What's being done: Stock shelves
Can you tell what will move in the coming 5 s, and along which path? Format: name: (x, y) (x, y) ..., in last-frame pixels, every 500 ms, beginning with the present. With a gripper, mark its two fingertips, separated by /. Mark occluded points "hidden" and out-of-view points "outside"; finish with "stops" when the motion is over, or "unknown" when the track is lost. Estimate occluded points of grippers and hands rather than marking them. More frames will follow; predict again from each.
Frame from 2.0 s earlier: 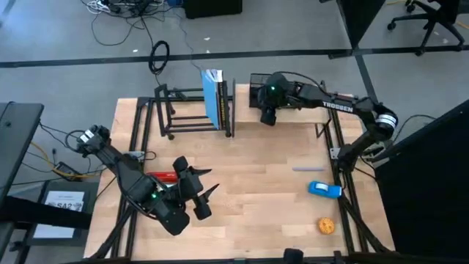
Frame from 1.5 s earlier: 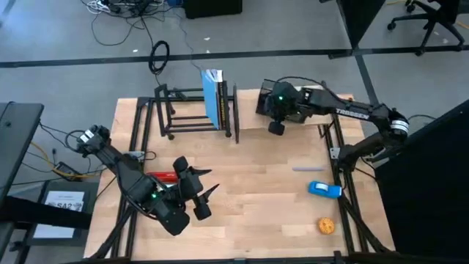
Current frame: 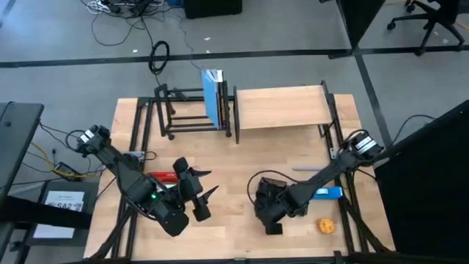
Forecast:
black mesh desk organizer: (281, 198) (283, 203) (285, 209) (286, 211) (286, 210) (286, 209) (285, 208) (284, 207) (284, 220) stops
left gripper: (212, 172)/(218, 186) (212, 172)/(218, 186) (212, 172)/(218, 186) (214, 174)/(220, 189) (221, 177)/(228, 191) (237, 179)/(242, 192) (254, 187)/(255, 200) (259, 192)/(259, 205) (256, 191)/(259, 203) (255, 190)/(257, 202) (256, 195)/(258, 208)
right gripper: (276, 196)/(277, 191) (276, 200)/(277, 194) (276, 204)/(276, 198) (275, 205)/(275, 199) (271, 202)/(272, 196) (270, 200)/(271, 195) (270, 201)/(271, 195) (270, 202)/(271, 195) (277, 205)/(274, 197) (287, 186)/(287, 178) (294, 179)/(296, 172)

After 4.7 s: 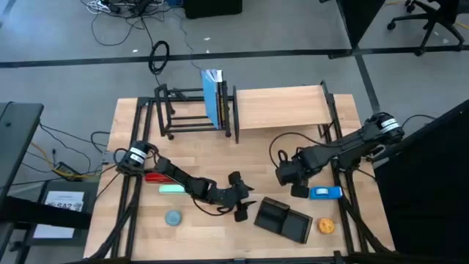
wooden shelf: (284, 108) (284, 108) (284, 108) (284, 108) (284, 141) (284, 142) (283, 143) (282, 143) (281, 143) (279, 144) (279, 147)
small potted plant: hidden hidden hidden hidden (273, 102) (273, 102) (274, 104) (274, 106) (274, 109) (276, 115) (276, 121)
left gripper: (254, 189)/(256, 202) (256, 199)/(259, 212) (261, 196)/(262, 205) (222, 171)/(229, 189) (212, 150)/(221, 164) (209, 136)/(218, 147) stops
right gripper: (291, 179)/(292, 171) (297, 180)/(298, 172) (293, 177)/(295, 165) (287, 109)/(280, 95) (287, 123)/(282, 112) (274, 79)/(270, 66) (273, 86)/(273, 76) (272, 93)/(276, 87) (270, 100)/(279, 97) (271, 107)/(281, 104) (270, 115)/(279, 113)

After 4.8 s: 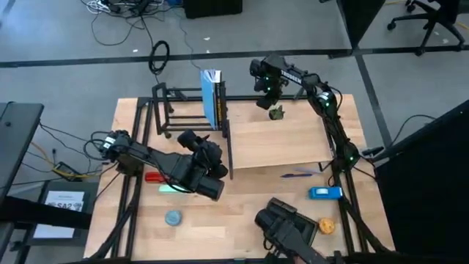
wooden shelf: (279, 144) (279, 151) (279, 154) (279, 154) (277, 132) (279, 118) (281, 105) (286, 103) stops
small potted plant: (276, 115) (277, 129) (278, 131) hidden hidden hidden (279, 134) stops
right gripper: (271, 107)/(281, 104) (267, 126)/(276, 125) (277, 105)/(276, 91) (281, 150)/(281, 136) (278, 132)/(278, 122) (280, 123)/(279, 114) (282, 114)/(280, 106) (287, 121)/(287, 110) (289, 146)/(295, 132) (284, 155)/(294, 142) (276, 146)/(290, 136)

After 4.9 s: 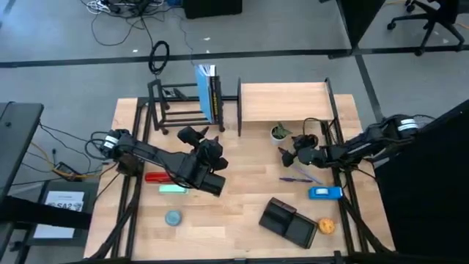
small potted plant: (279, 134) (274, 136) (260, 146) (237, 169) (230, 191) (235, 197) stops
left gripper: (209, 126)/(218, 136) (209, 126)/(218, 136) (208, 127)/(218, 138) (205, 133)/(215, 144) (203, 143)/(213, 154) (202, 144)/(214, 153) (204, 130)/(217, 137) (207, 104)/(220, 109) (205, 99)/(218, 102) (203, 103)/(214, 111) (204, 115)/(214, 123)
right gripper: (278, 147)/(292, 136) (266, 145)/(281, 134) (252, 155)/(265, 141) (232, 181)/(239, 162) (228, 202)/(231, 182) (237, 200)/(241, 179) (247, 187)/(252, 167) (252, 184)/(255, 164) (252, 182)/(255, 161) (251, 186)/(254, 166) (251, 197)/(254, 176)

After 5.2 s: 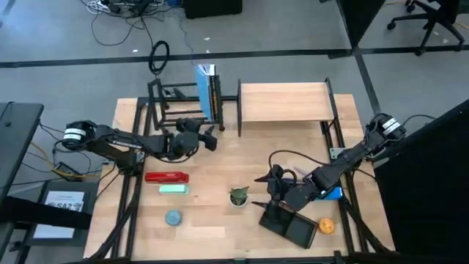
blue book: (204, 93) (204, 93) (204, 93) (204, 93) (204, 93) (202, 92) (196, 92) (194, 94) (191, 97) stops
left gripper: (204, 120)/(215, 125) (204, 121)/(215, 127) (199, 114)/(211, 121) (202, 114)/(211, 121) (203, 113)/(211, 119) (204, 114)/(211, 117) (202, 116)/(209, 116) (198, 106)/(205, 106) (193, 96)/(202, 95) (189, 87)/(199, 85) (186, 80)/(197, 77)

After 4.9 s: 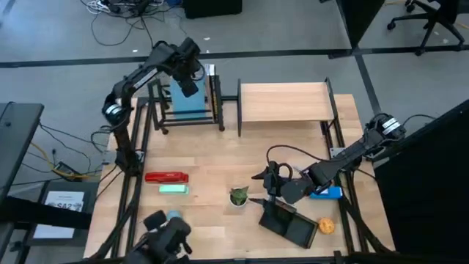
small potted plant: (238, 197) (238, 197) (238, 197) (238, 197) (238, 197) (238, 197) (238, 197) (239, 199) (249, 206) (256, 210) (256, 210)
blue book: (188, 99) (188, 99) (188, 106) (189, 102) (189, 99) (194, 108) (203, 123) (213, 169) (235, 183) (248, 177) (250, 180)
left gripper: (186, 79)/(197, 76) (184, 81)/(195, 78) (183, 87)/(190, 85) (182, 87)/(188, 85) (182, 87)/(186, 86) (188, 101)/(192, 100) (195, 122)/(198, 123) (204, 169)/(207, 173) (207, 194)/(210, 203) (216, 186)/(218, 198) (234, 173)/(234, 185)
right gripper: (248, 199)/(251, 177) (248, 199)/(251, 178) (248, 199)/(251, 179) (248, 199)/(251, 179) (248, 199)/(251, 179) (248, 200)/(251, 179) (249, 201)/(251, 180) (250, 203)/(251, 182) (250, 204)/(252, 183) (254, 203)/(255, 181) (259, 201)/(260, 179)

